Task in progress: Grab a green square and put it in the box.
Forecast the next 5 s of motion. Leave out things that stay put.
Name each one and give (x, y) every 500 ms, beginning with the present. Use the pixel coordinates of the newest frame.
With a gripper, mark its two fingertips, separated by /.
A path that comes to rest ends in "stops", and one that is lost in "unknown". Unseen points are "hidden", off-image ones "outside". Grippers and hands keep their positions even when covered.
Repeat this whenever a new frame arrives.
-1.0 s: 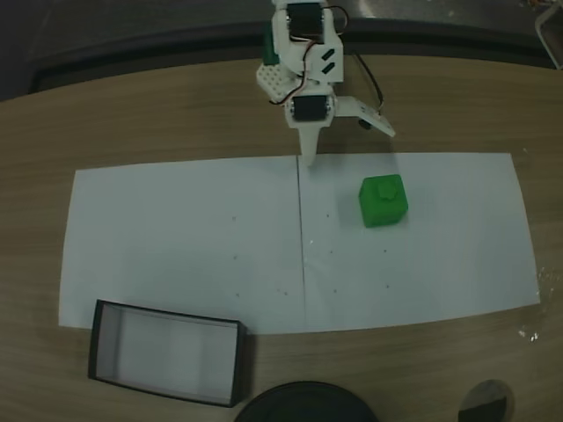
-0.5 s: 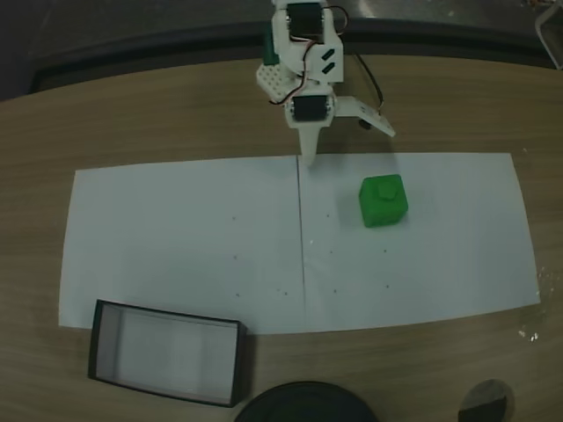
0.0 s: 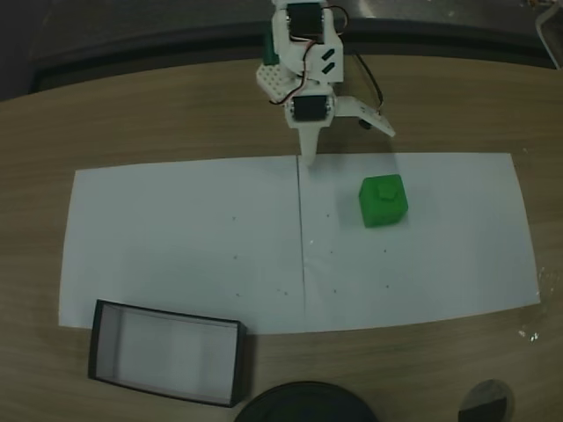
green cube block: (384, 200) (384, 200) (384, 200) (384, 200) (384, 200) (381, 199) (377, 222) (155, 297) (156, 350) (170, 351) (188, 352)
white robot gripper: (309, 165)/(308, 158) (309, 165)/(308, 158) (356, 182)/(337, 160) (403, 198)/(367, 161) (409, 231)/(376, 183) (400, 222)/(376, 187) (393, 245)/(376, 213) (139, 324)/(167, 295) (145, 373)/(163, 341) (151, 372)/(174, 338) (187, 327)/(208, 306)

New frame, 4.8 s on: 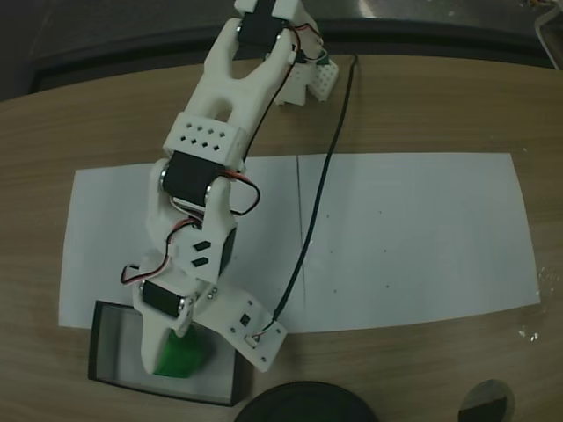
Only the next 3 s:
green cube block: (181, 352) (197, 353) stops
white robot gripper: (149, 372)/(179, 336) (245, 258)/(251, 262) outside (337, 116)/(335, 111) (333, 158)/(332, 152) (324, 168)/(322, 161) (321, 165)/(320, 159)

